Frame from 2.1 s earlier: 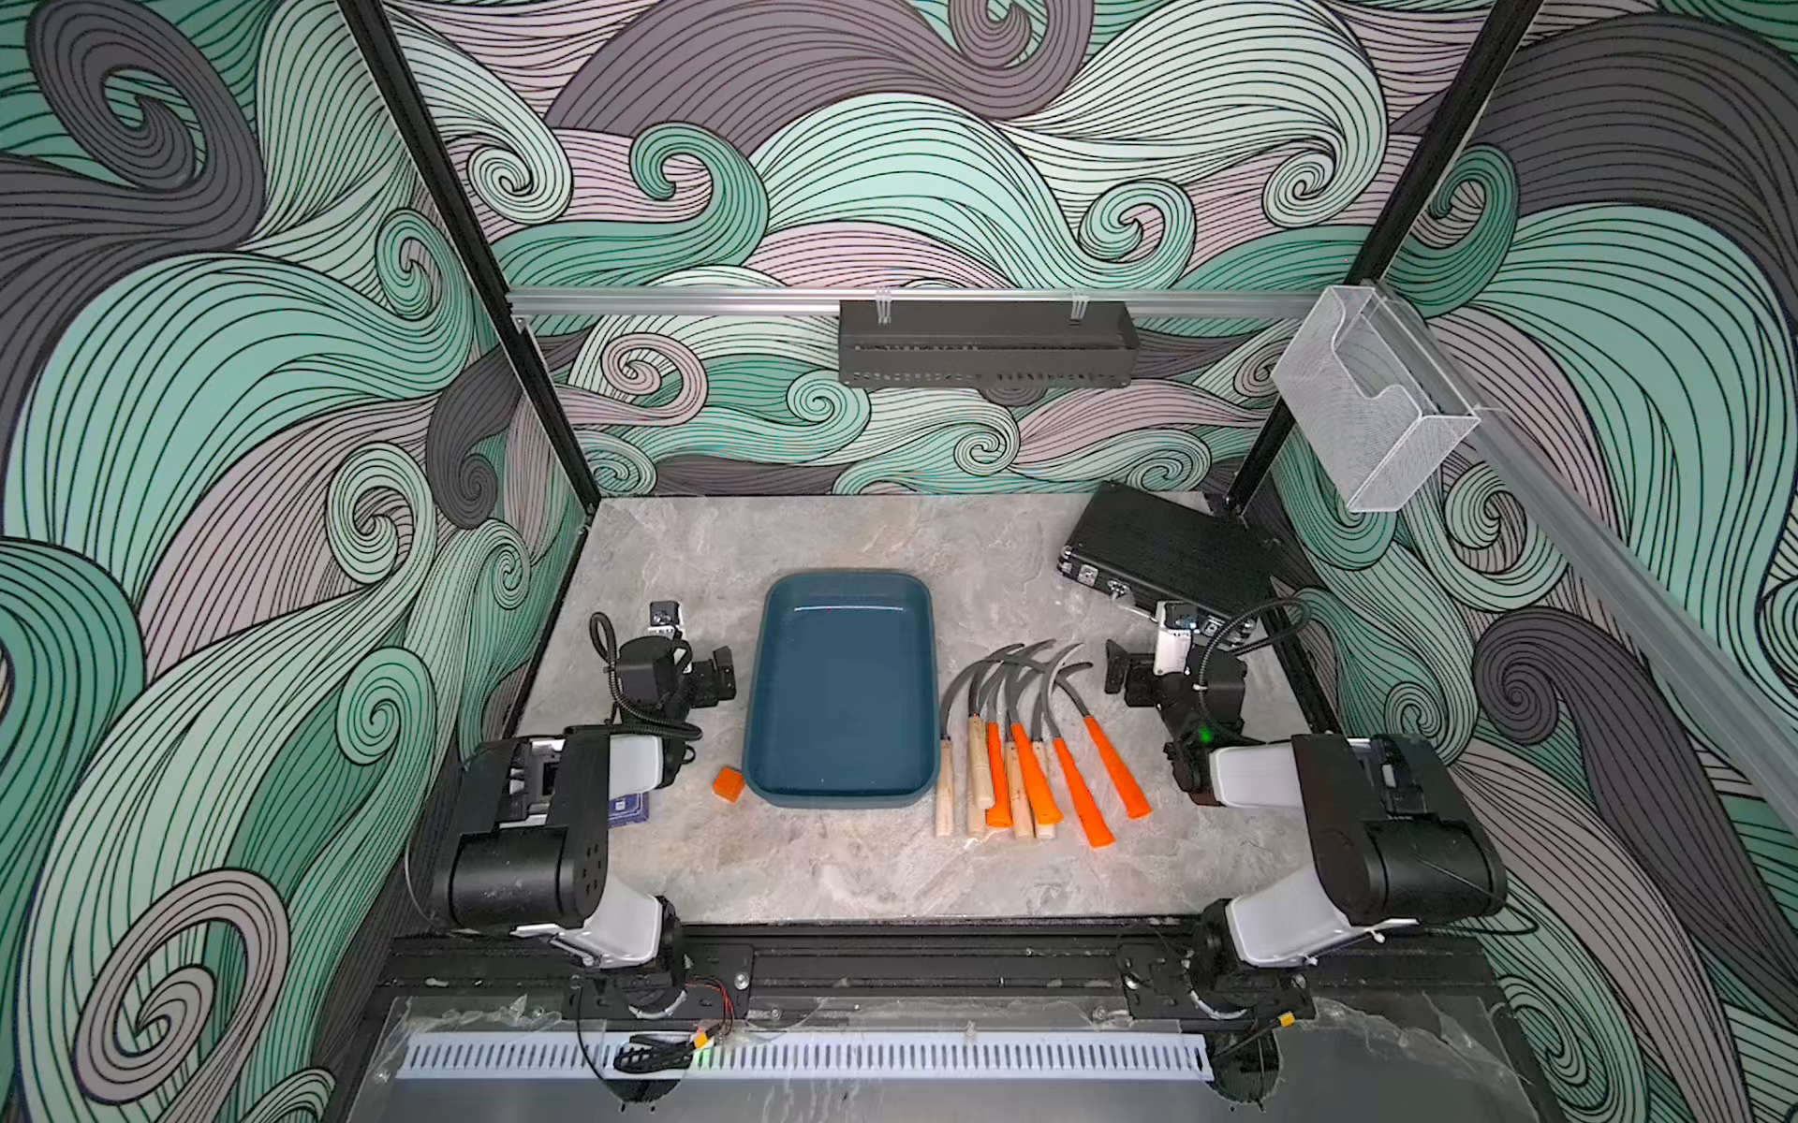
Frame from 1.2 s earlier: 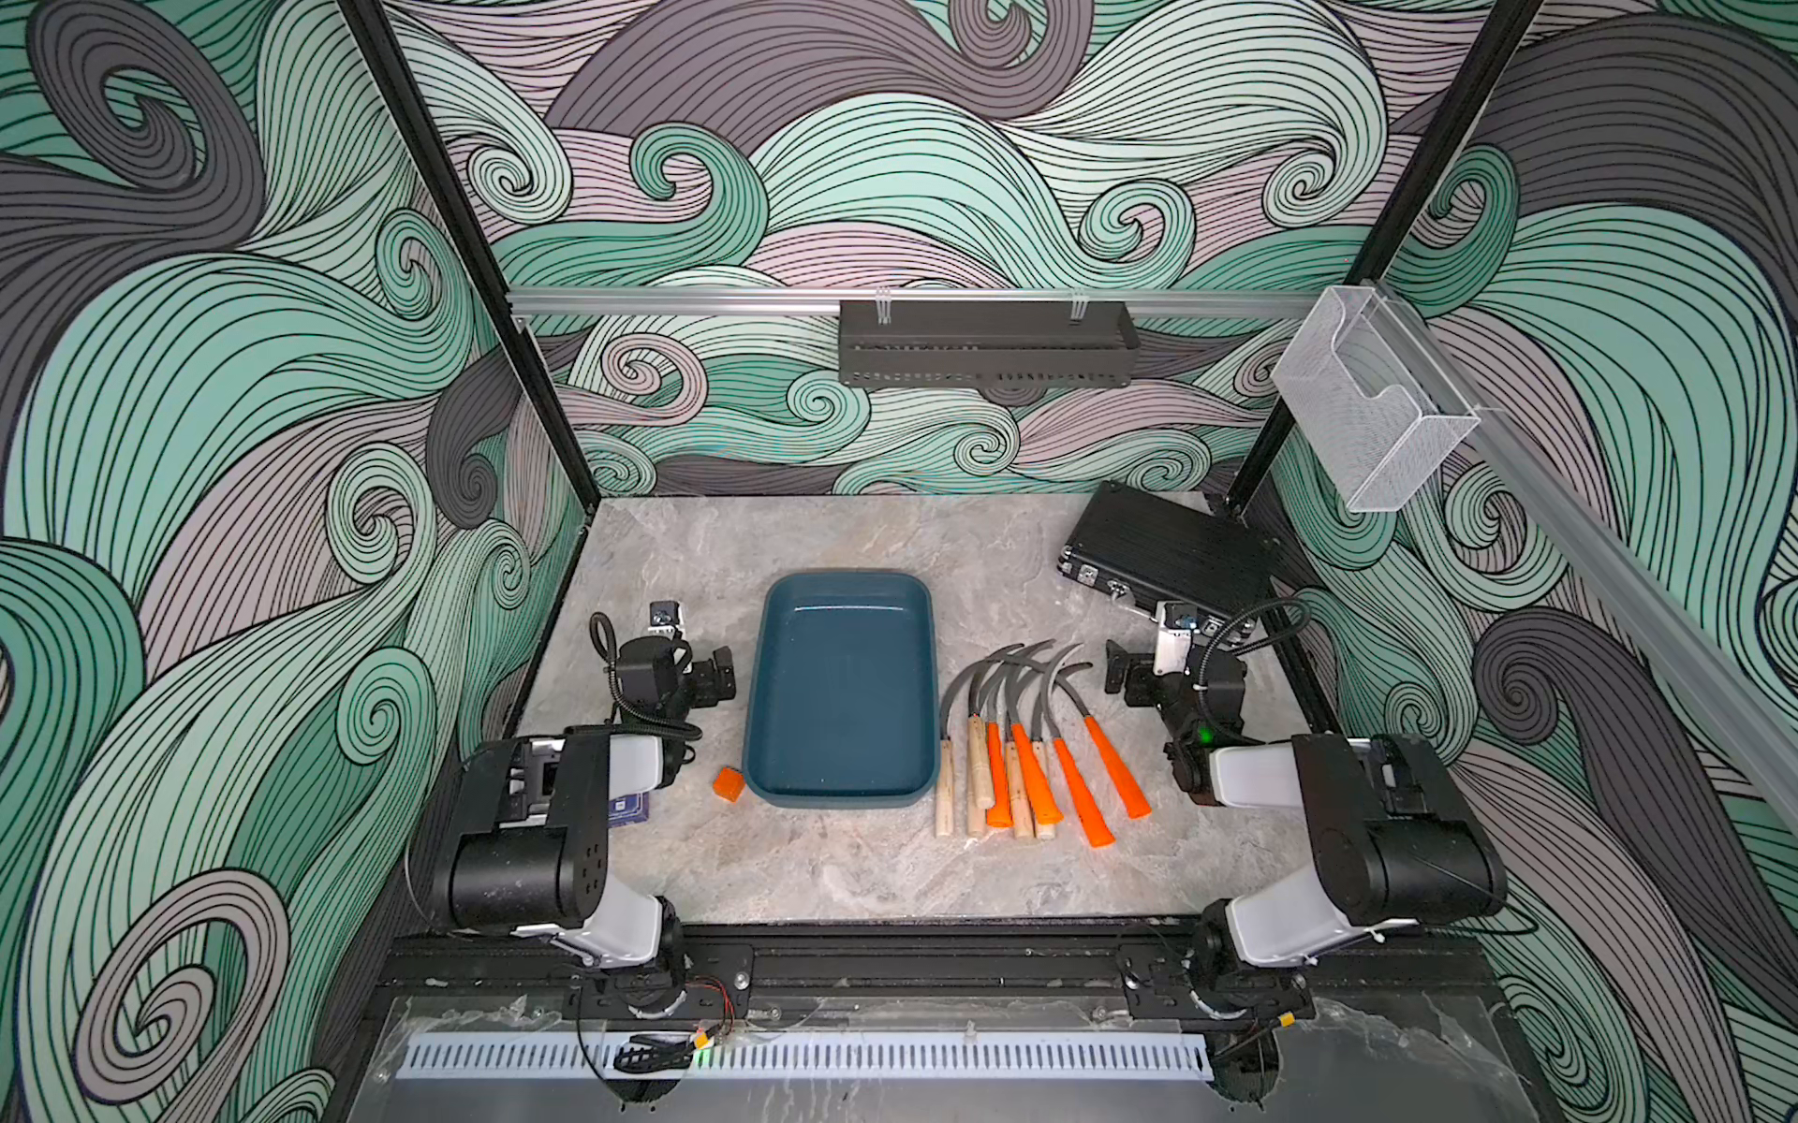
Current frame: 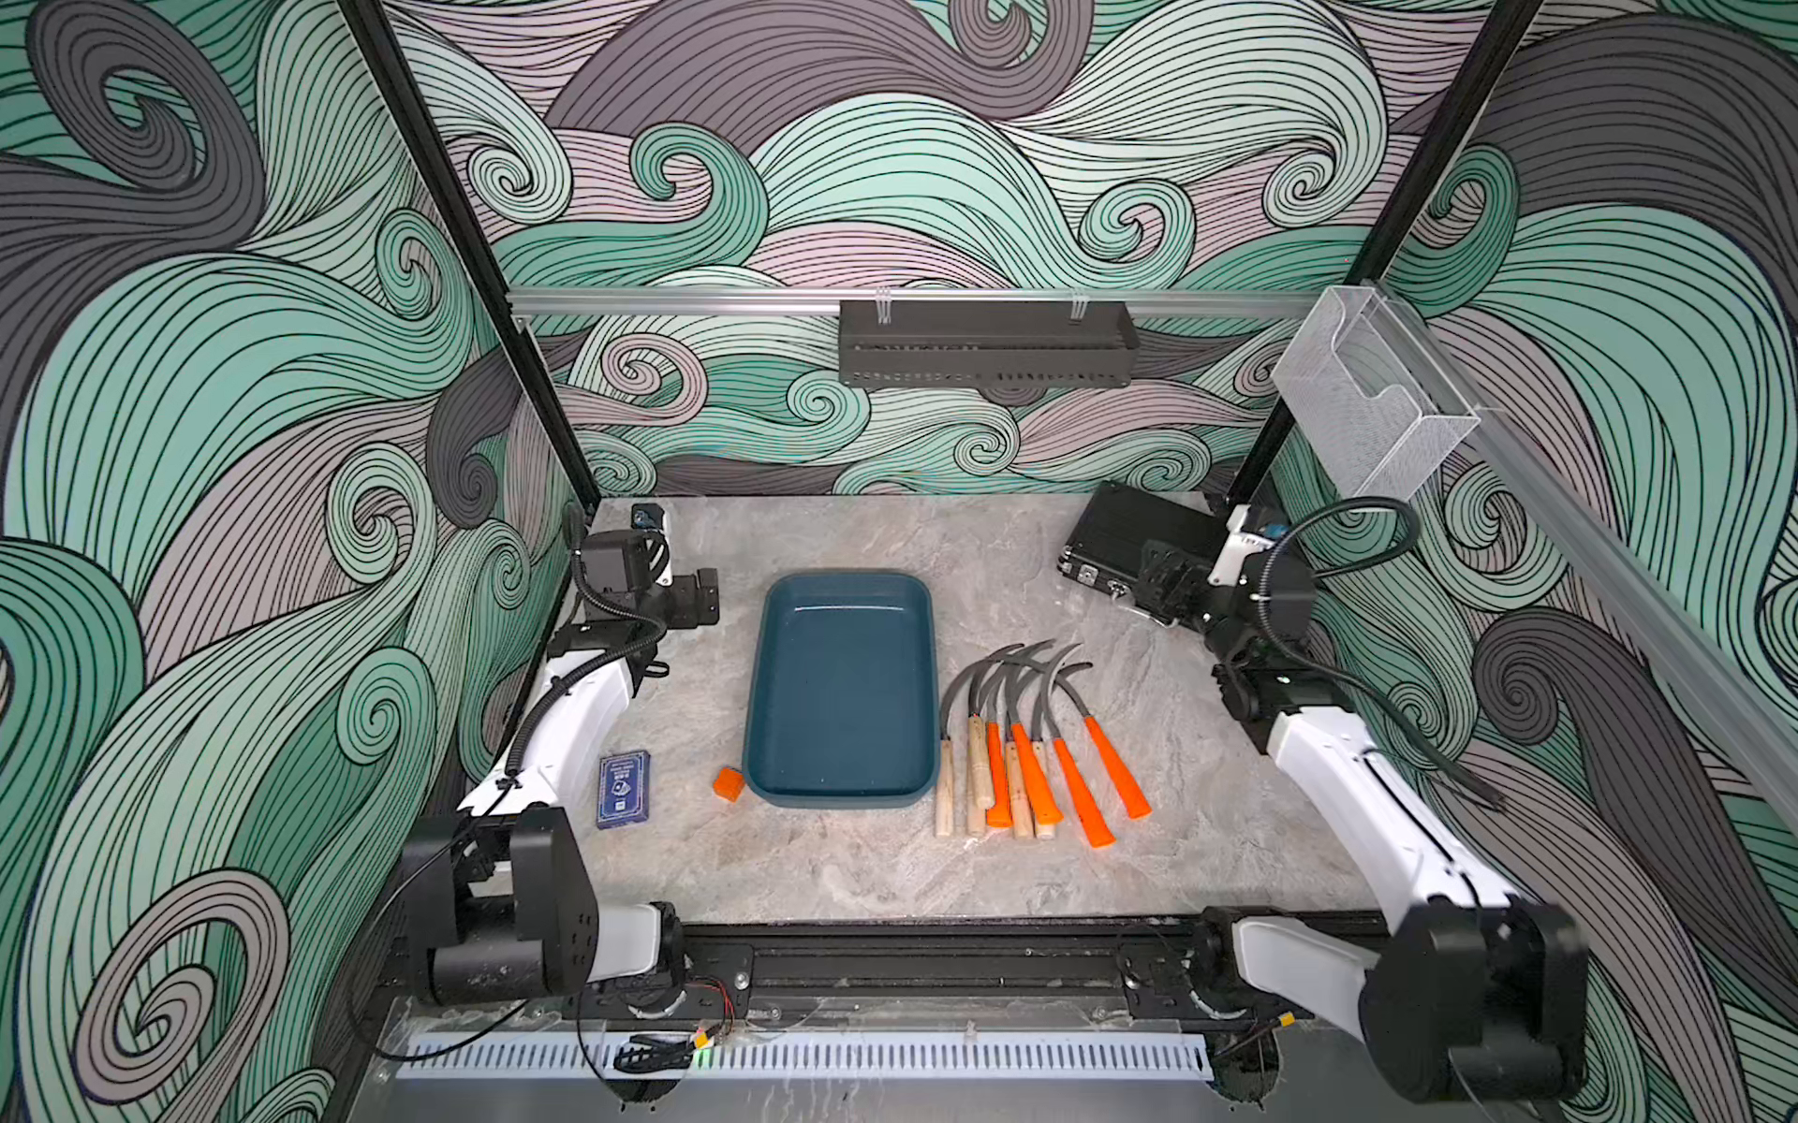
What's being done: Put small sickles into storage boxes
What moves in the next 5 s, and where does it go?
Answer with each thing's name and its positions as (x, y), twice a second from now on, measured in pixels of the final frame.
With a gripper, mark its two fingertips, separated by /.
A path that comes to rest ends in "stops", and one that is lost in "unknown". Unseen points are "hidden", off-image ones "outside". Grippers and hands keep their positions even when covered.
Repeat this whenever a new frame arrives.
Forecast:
orange-handled sickle: (1031, 744) (1031, 744) (1031, 744) (1031, 744) (1031, 744) (1031, 744) (1031, 744) (1029, 741) (1023, 731) (1017, 717) (1011, 702)
robot's left gripper: (639, 583)/(712, 581) (630, 581)/(706, 583) (637, 580)/(713, 586) (656, 601)/(728, 605) (656, 603)/(728, 609) (658, 613)/(728, 620) (659, 622)/(730, 630) (661, 622)/(731, 629) (664, 613)/(734, 621) stops
robot's right gripper: (1147, 544)/(1211, 566) (1087, 612)/(1125, 636) (1060, 738)/(1101, 745) (1045, 789)/(1076, 789) (1025, 784)/(1055, 780) (1026, 795)/(1053, 790) (1031, 800)/(1051, 796) (1029, 795)/(1048, 791) (1025, 786)/(1044, 783) (1017, 770)/(1035, 769) (1012, 754)/(1030, 755)

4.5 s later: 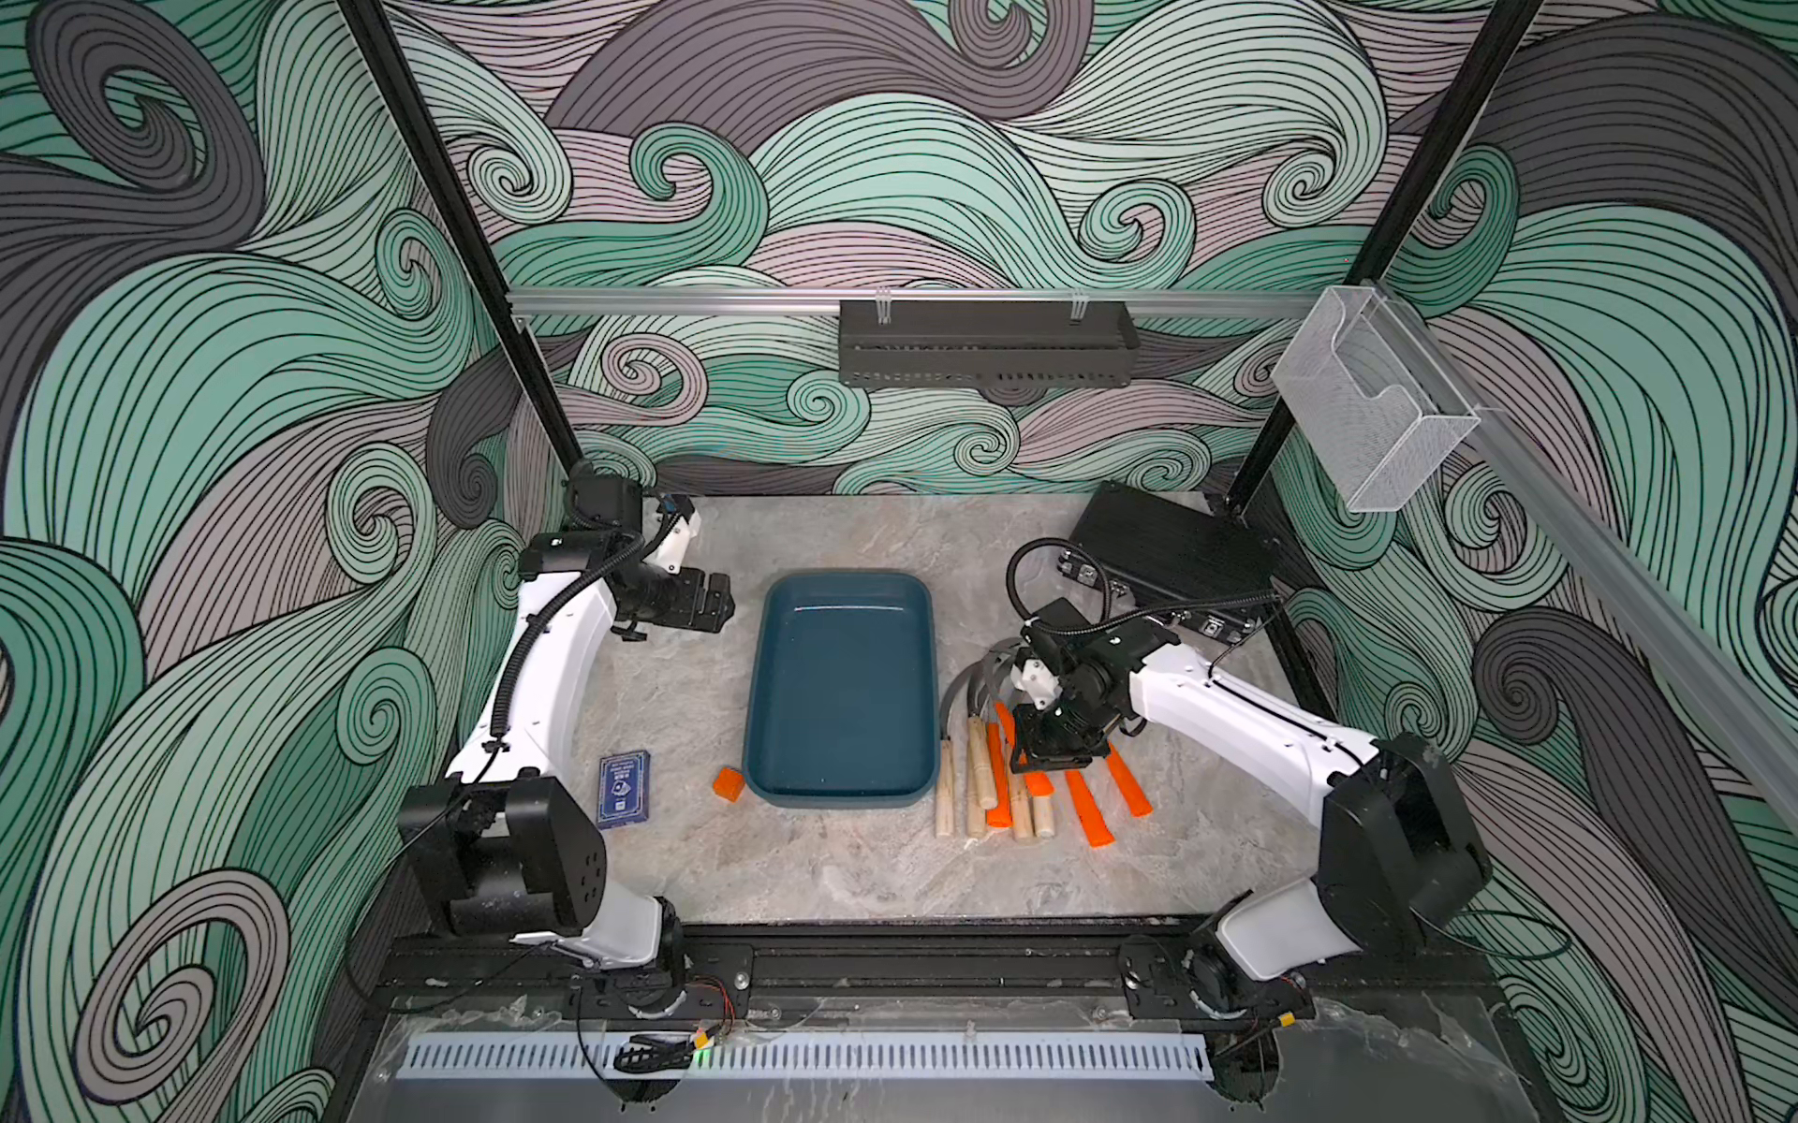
orange-handled sickle: (1017, 716) (1011, 701) (1005, 687) (991, 661) (916, 657) (861, 681) (851, 688) (848, 691) stops
robot's left gripper: (662, 602)/(732, 610) (662, 601)/(732, 609) (662, 598)/(732, 606) (658, 588)/(729, 597) (652, 576)/(725, 585) stops
robot's right gripper: (1016, 768)/(1034, 768) (1012, 753)/(1029, 754) (1008, 735)/(1024, 737) (995, 701)/(1011, 704) (919, 695)/(934, 695) (864, 722)/(881, 720) (847, 725)/(864, 721) (850, 737)/(868, 732) (849, 739)/(870, 732) (850, 734)/(879, 723) (895, 647)/(949, 625)

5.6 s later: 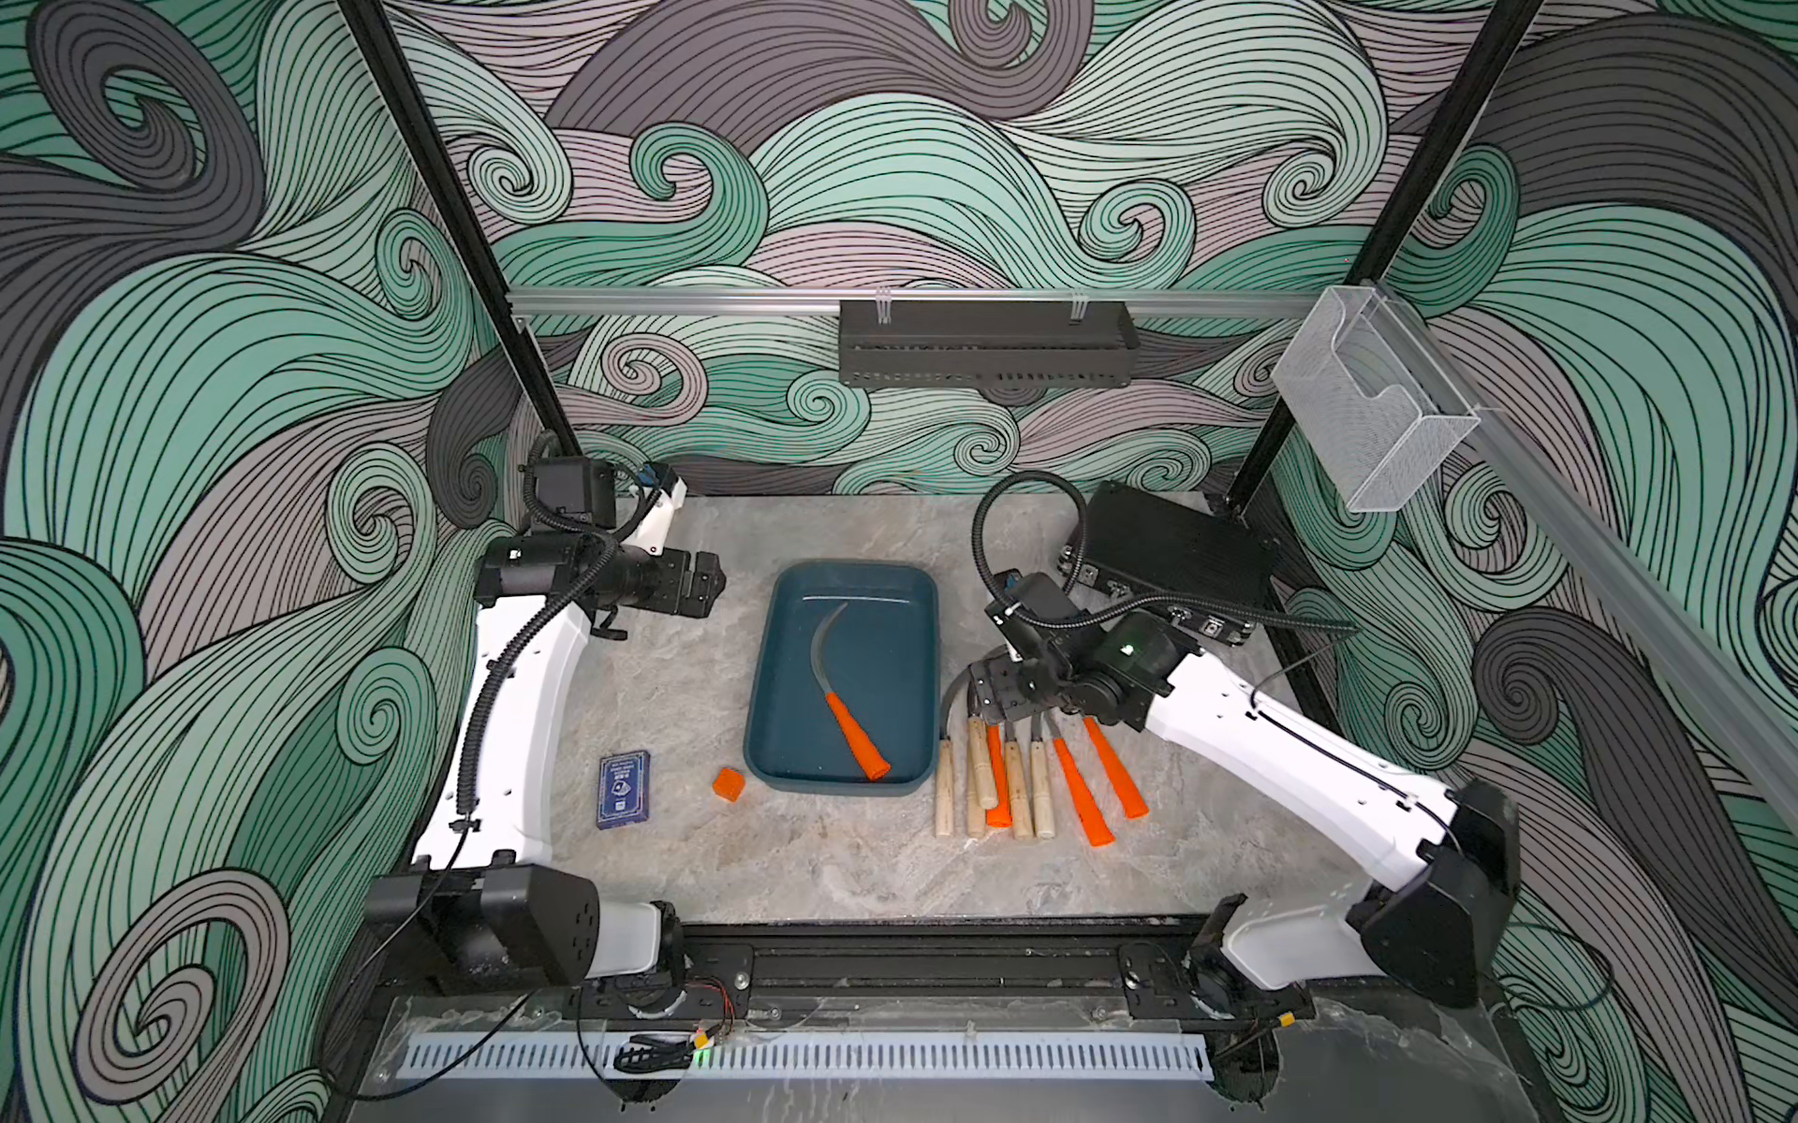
wooden-handled sickle: (986, 730) (986, 730) (986, 730) (986, 730) (986, 730) (983, 728) (979, 719) (985, 692) (965, 668) (899, 660) (865, 674)
robot's right gripper: (981, 688)/(1043, 667) (1015, 751)/(1064, 741) (989, 774)/(1028, 768) (973, 787)/(1008, 781) (973, 792)/(1000, 787) (976, 795)/(997, 790) (979, 791)/(994, 788) (994, 761)/(1009, 759) (969, 719)/(985, 716) (903, 733)/(918, 730) (853, 742)/(867, 739)

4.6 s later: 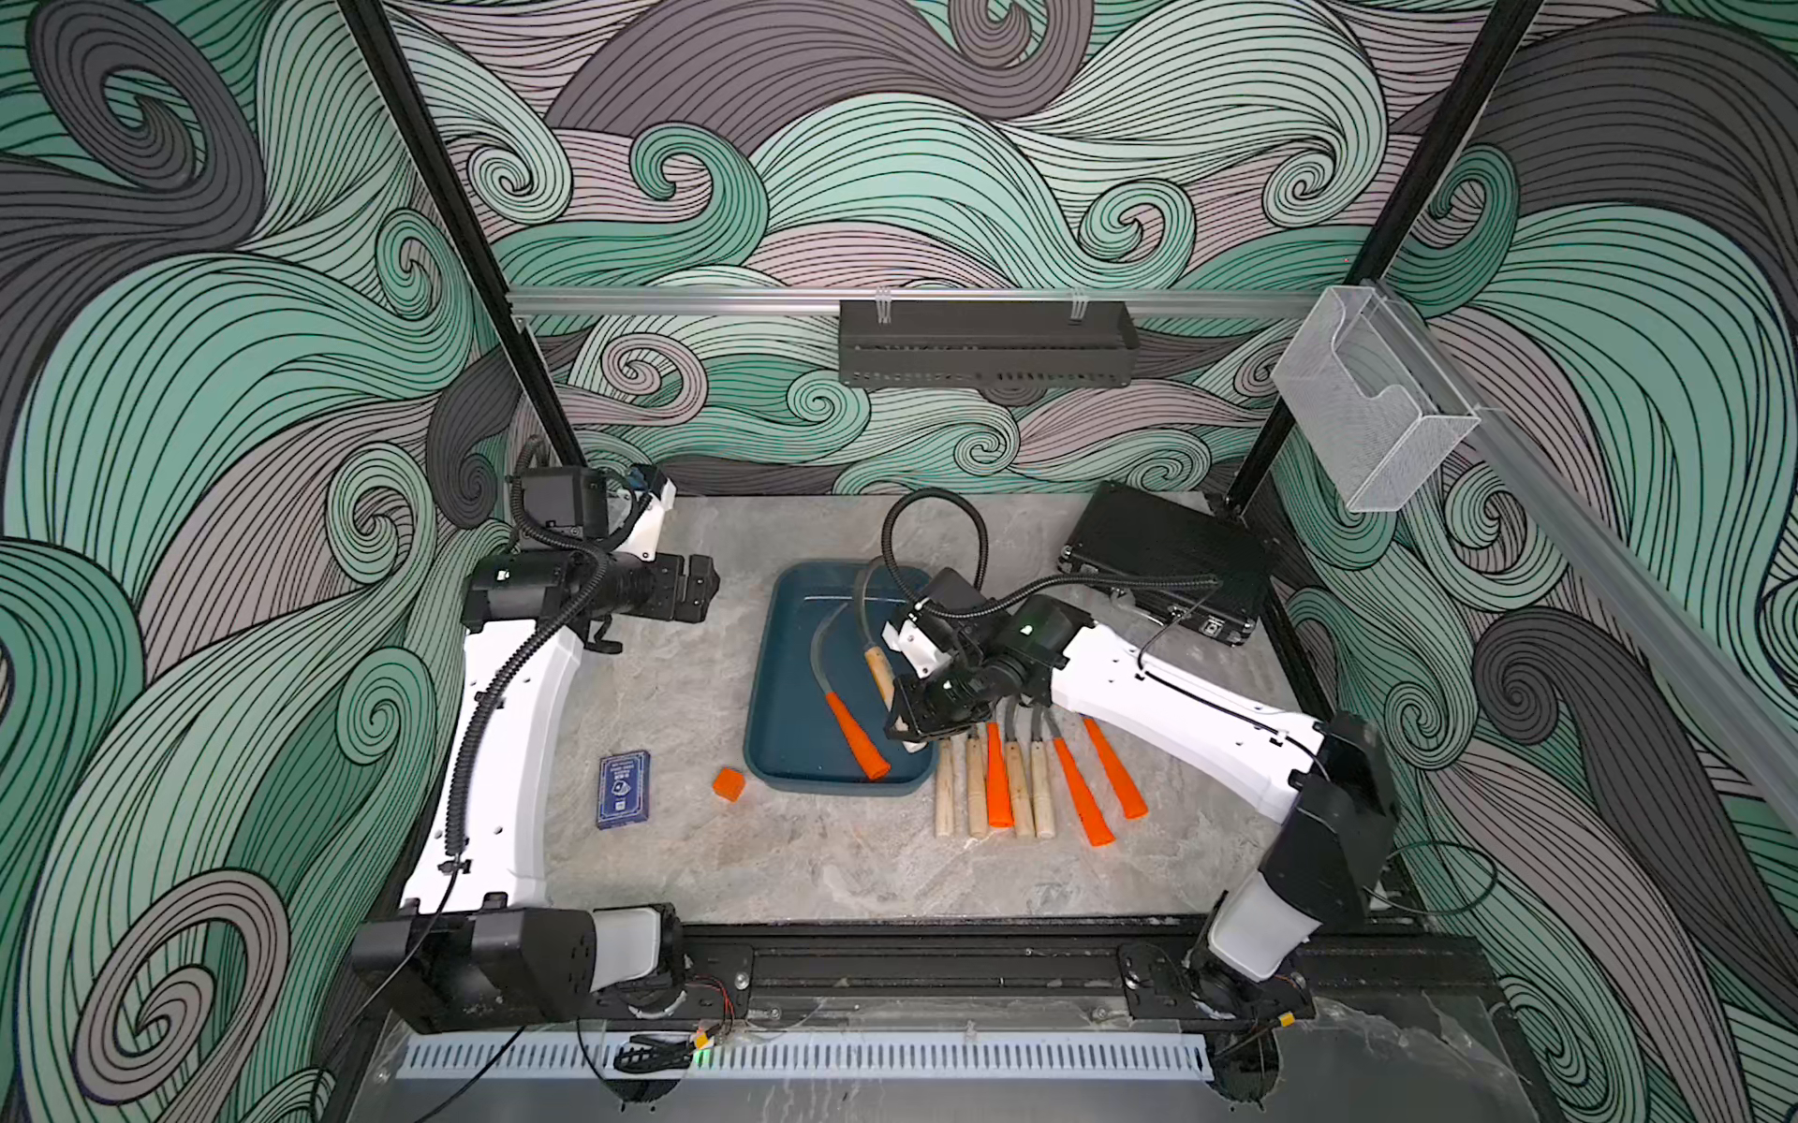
wooden-handled sickle: (885, 663) (860, 677) (839, 690) (837, 697) (837, 699) stops
robot's right gripper: (889, 733)/(904, 730) (851, 746)/(865, 743) (847, 755)/(861, 752) (852, 760)/(866, 756) (857, 767)/(870, 762) (856, 764)/(871, 758) (853, 764)/(877, 755) (862, 735)/(888, 726) (935, 690)/(960, 679) (992, 677)/(1066, 668) (1000, 710)/(1060, 712)

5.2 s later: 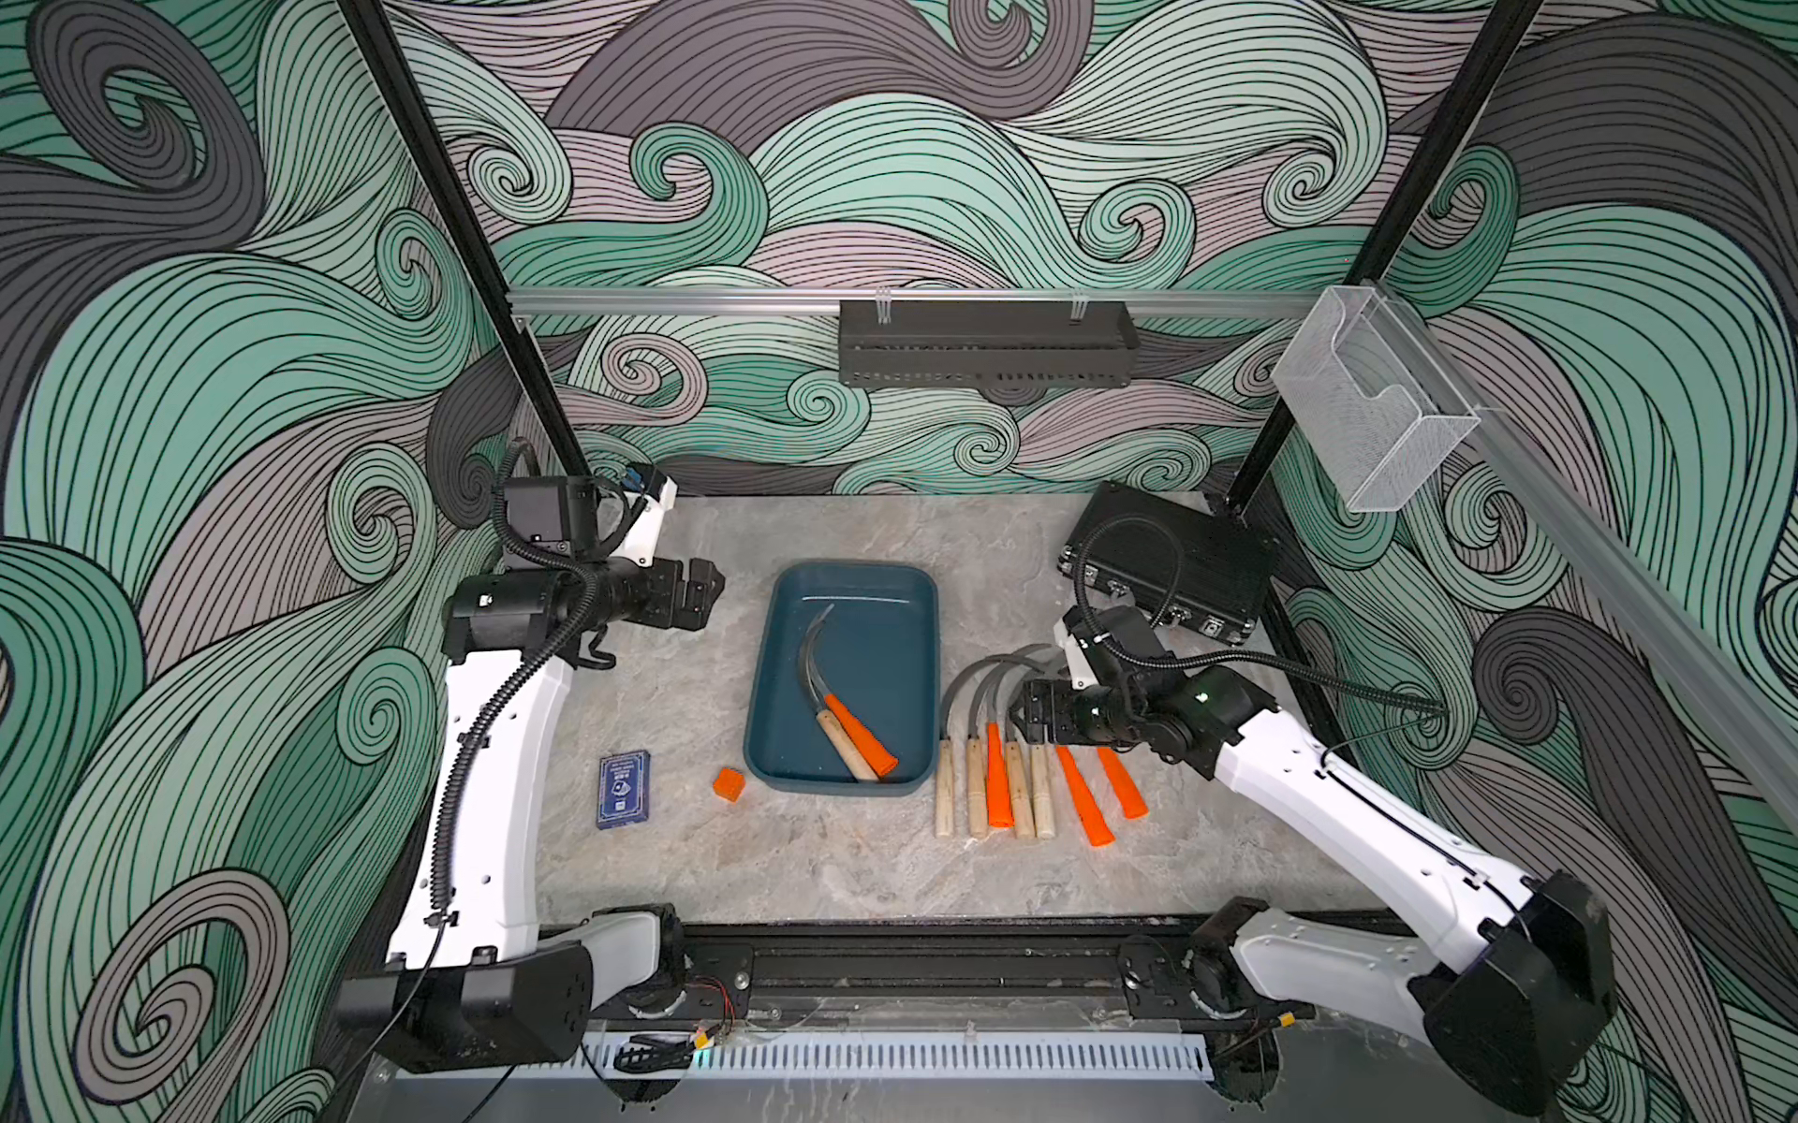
robot's left gripper: (642, 568)/(721, 583) (644, 573)/(723, 590) (656, 580)/(731, 598) (661, 591)/(735, 608) (665, 601)/(737, 617) stops
robot's right gripper: (1013, 714)/(1070, 716) (1051, 756)/(1100, 758) (1072, 784)/(1119, 788) (1072, 809)/(1117, 813) (1074, 822)/(1115, 827) (1075, 828)/(1113, 832) (1071, 822)/(1102, 825) (1071, 826)/(1101, 829) (1076, 826)/(1101, 828) (1078, 825)/(1099, 827) (1069, 813)/(1089, 814)

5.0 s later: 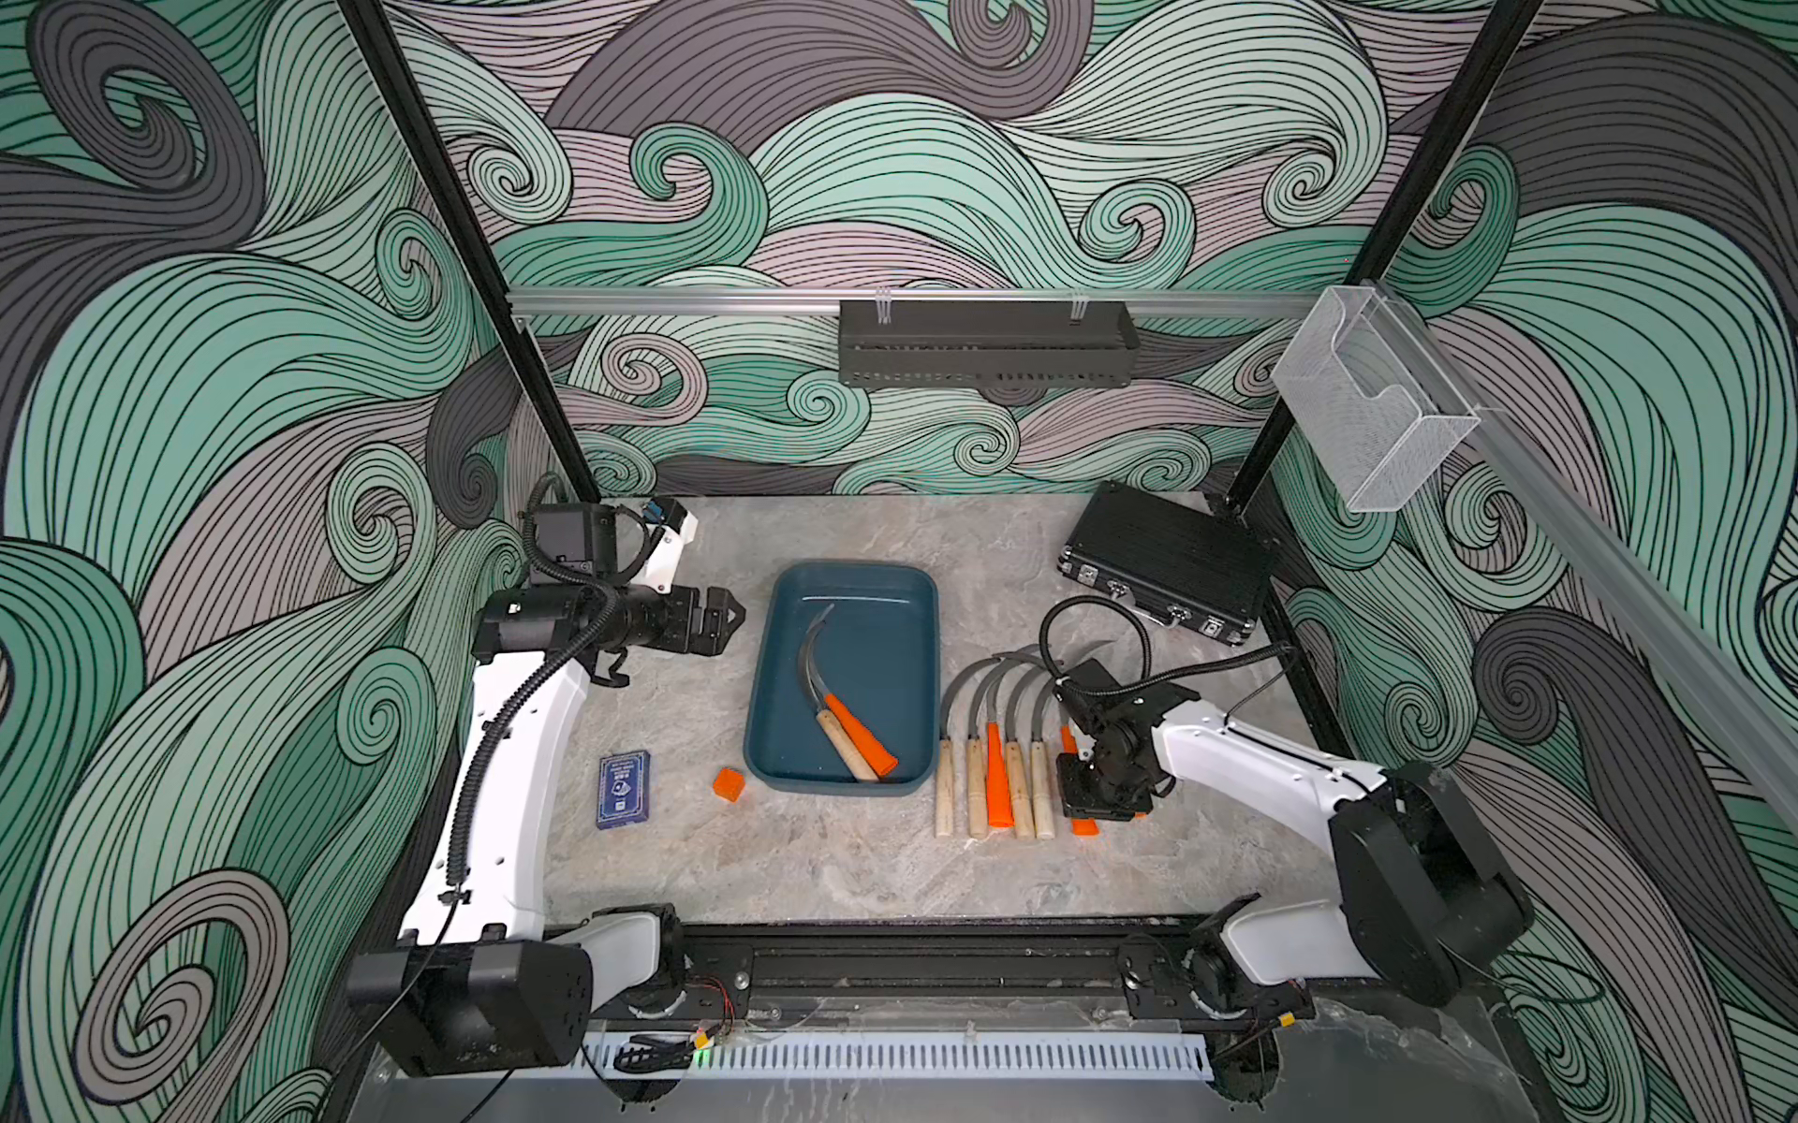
orange-handled sickle: (1073, 744) (1064, 728) (1051, 702) (1034, 656) (1023, 642) (1003, 635) (963, 638) (931, 650) (907, 652) (885, 658) (868, 665)
robot's left gripper: (671, 603)/(743, 615) (671, 603)/(743, 614) (668, 595)/(741, 607) (665, 594)/(738, 606) (671, 588)/(743, 599) (678, 580)/(748, 587) (677, 576)/(747, 583) (679, 572)/(749, 579) (676, 563)/(747, 571) stops
robot's right gripper: (1069, 813)/(1089, 814) (1057, 799)/(1076, 801) (1043, 777)/(1061, 779) (1019, 720)/(1036, 722) (1010, 713)/(1026, 716) (989, 704)/(1004, 707) (949, 716)/(963, 717) (923, 721)/(938, 722) (900, 724)/(915, 724) (880, 727)/(895, 727) (859, 735)/(875, 735)

